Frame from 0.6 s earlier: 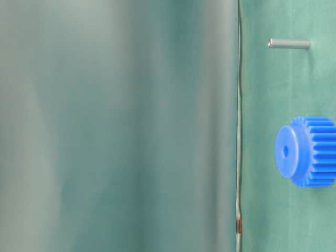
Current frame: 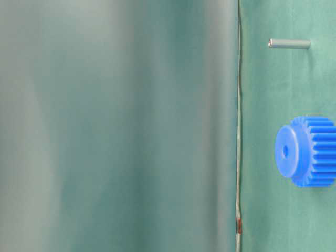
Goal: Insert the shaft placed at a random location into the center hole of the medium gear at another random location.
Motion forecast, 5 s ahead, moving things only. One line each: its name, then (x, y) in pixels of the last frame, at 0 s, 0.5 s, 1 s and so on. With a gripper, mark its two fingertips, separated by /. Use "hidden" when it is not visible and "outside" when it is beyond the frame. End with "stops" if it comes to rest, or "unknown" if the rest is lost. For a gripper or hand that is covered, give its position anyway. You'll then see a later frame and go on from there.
silver metal shaft: (289, 44) (289, 44) (289, 44) (289, 44) (284, 46) (270, 65) (252, 95) (234, 124) (242, 148) (268, 152) (291, 152)
black robot gripper: outside outside (282, 48)/(265, 45) (277, 47)/(268, 46) (269, 49)/(265, 48) (254, 68)/(251, 67) (235, 97)/(232, 96) (217, 127)/(214, 125) (224, 152)/(221, 149) (252, 157)/(249, 154) (274, 156)/(271, 153)

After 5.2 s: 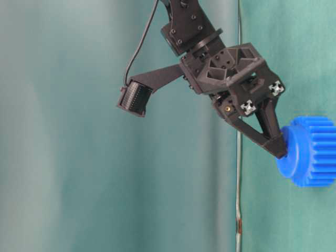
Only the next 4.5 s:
black robot gripper: (282, 156)/(279, 153) (276, 159)/(268, 153) (270, 163)/(258, 154) (232, 162)/(220, 154) (167, 146)/(164, 143) (137, 85)/(130, 84) (124, 32)/(121, 31) (125, 20)/(122, 20) stops

